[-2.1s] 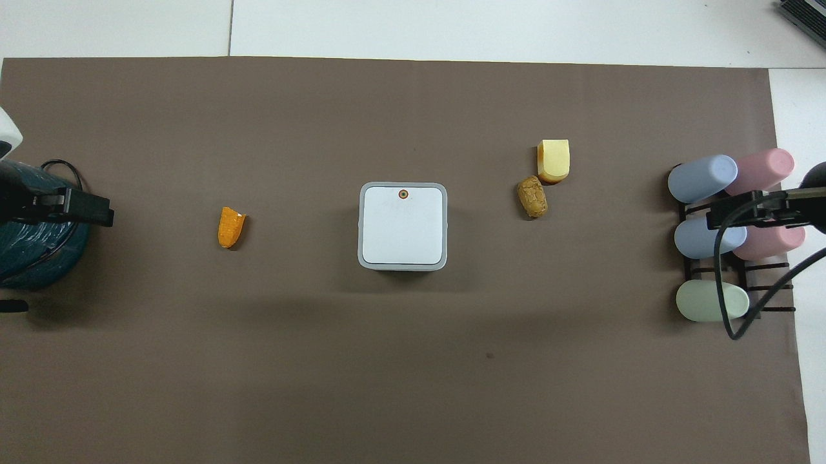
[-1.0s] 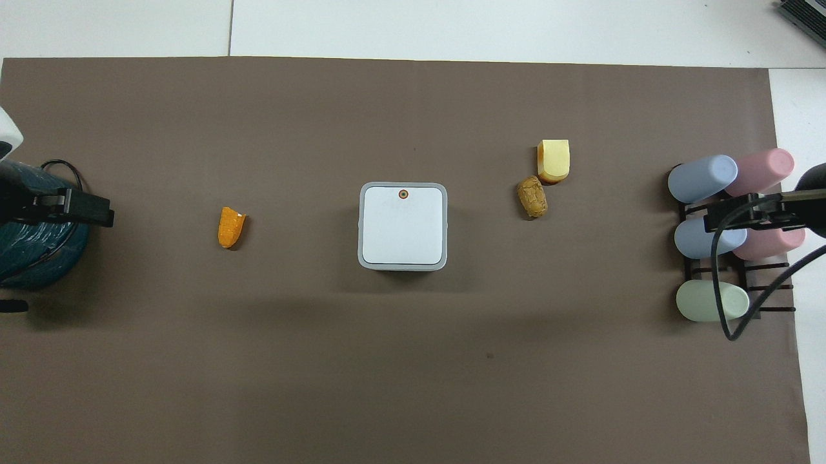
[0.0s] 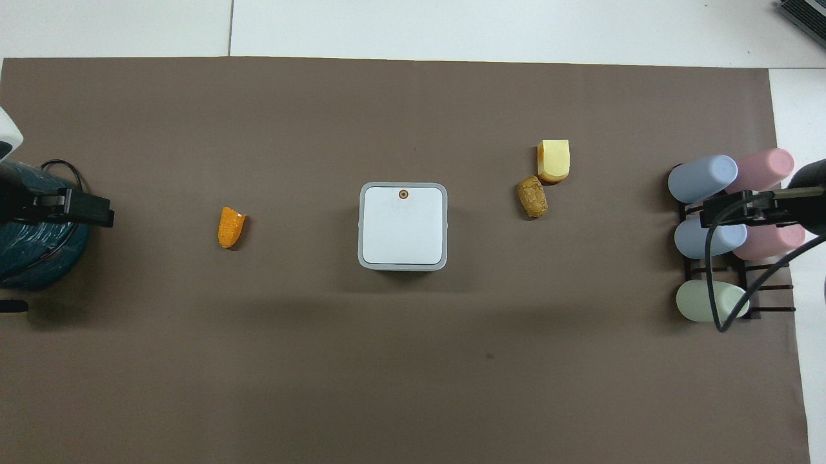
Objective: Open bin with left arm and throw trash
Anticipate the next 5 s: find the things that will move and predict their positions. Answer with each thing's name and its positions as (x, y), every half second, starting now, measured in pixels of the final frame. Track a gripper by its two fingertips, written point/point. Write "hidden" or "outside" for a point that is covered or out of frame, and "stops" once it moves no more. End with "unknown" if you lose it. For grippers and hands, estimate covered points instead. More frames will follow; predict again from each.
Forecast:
white bin lid: (403, 226) (403, 226) (403, 226) (403, 226) (403, 226) (403, 226) (403, 226) (403, 226) (403, 226) (402, 236) (401, 249)
brown bread piece: (532, 197) (532, 197) (532, 197) (532, 197) (532, 197) (532, 197) (532, 197) (532, 195) (538, 189) (552, 189) (529, 191)
robot's left gripper: (106, 218)/(35, 217) (103, 219)/(58, 221) (138, 228)/(137, 228) (201, 233)/(200, 233) (287, 221)/(286, 222) (347, 202)/(346, 202) (374, 198)/(373, 198) (393, 202)/(392, 203) (404, 207)/(403, 208) (385, 197)/(385, 198) (312, 175)/(312, 176)
robot's right gripper: (776, 219)/(706, 219) (771, 217)/(701, 218) (743, 209)/(677, 211) (678, 200)/(621, 204) (614, 198)/(566, 202) (574, 197)/(530, 203) (557, 199)/(517, 207) (540, 201)/(522, 205) (545, 193)/(527, 196) (567, 195)/(546, 198) (551, 203)/(528, 203)

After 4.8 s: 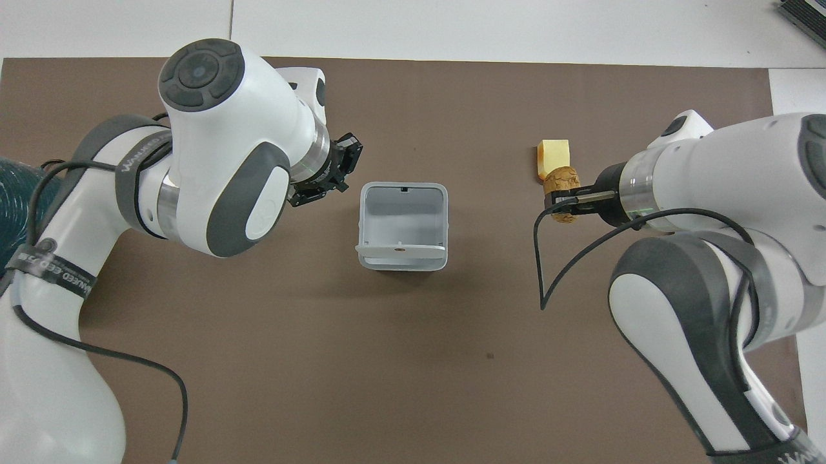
brown bread piece: (563, 193) (481, 189) (417, 197) (414, 211) (408, 253) stops
orange food scrap: hidden (231, 227) (231, 227) (231, 227) (231, 227) (231, 227) (230, 227) (225, 207) (272, 193) (361, 213) (392, 226)
yellow food chunk: (554, 160) (554, 160) (554, 160) (554, 160) (554, 160) hidden (554, 160) (554, 160) (554, 160) (555, 154) (569, 148)
robot's left gripper: (342, 183)/(341, 183) (260, 167)/(260, 167) (229, 179)/(208, 182) (227, 198)/(180, 194) (239, 222)/(198, 214) (245, 233)/(211, 224) (237, 231)/(221, 226) (232, 213)/(215, 208) (279, 195)/(260, 194) (370, 209)/(350, 212) (400, 219)/(377, 224)
robot's right gripper: (572, 204)/(549, 206) (491, 199)/(468, 197) (425, 207)/(404, 206) (428, 215)/(400, 214) (440, 209)/(390, 207) (528, 157)/(477, 148) (596, 143)/(550, 146) (575, 153)/(534, 156) (571, 155)/(535, 158) (556, 152)/(551, 152) (570, 146)/(566, 146)

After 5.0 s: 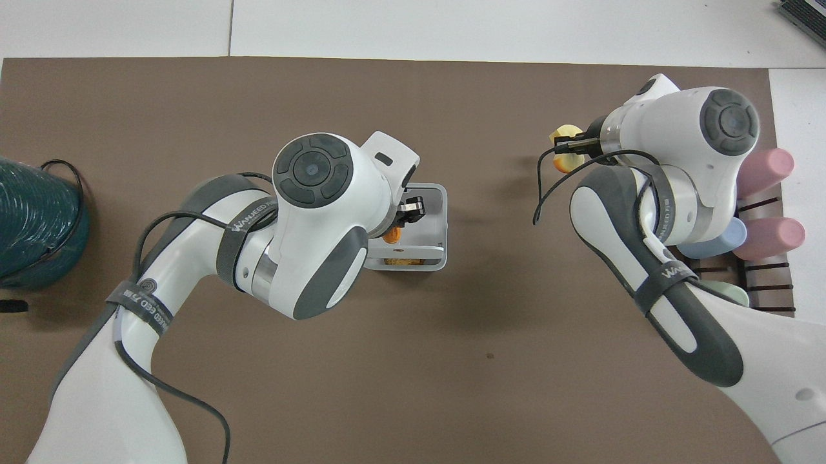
yellow food chunk: (568, 147) (570, 160) (500, 183) (432, 200) (418, 215) (419, 221) stops
robot's left gripper: (400, 219)/(377, 224) (407, 208)/(362, 219) (275, 189)/(222, 197) (101, 188)/(40, 194) (114, 200)/(55, 202) (119, 204)/(58, 206) (121, 202)/(53, 204) (124, 202)/(57, 204) (125, 190)/(58, 191) stops
robot's right gripper: (568, 146)/(564, 146) (576, 157)/(572, 157) (511, 175)/(506, 175) (433, 197)/(429, 196) (422, 210)/(415, 209) (437, 212)/(398, 205) (444, 206)/(395, 197) (558, 153)/(504, 142) (691, 172)/(628, 165) (789, 217)/(715, 212) (797, 222)/(722, 221)

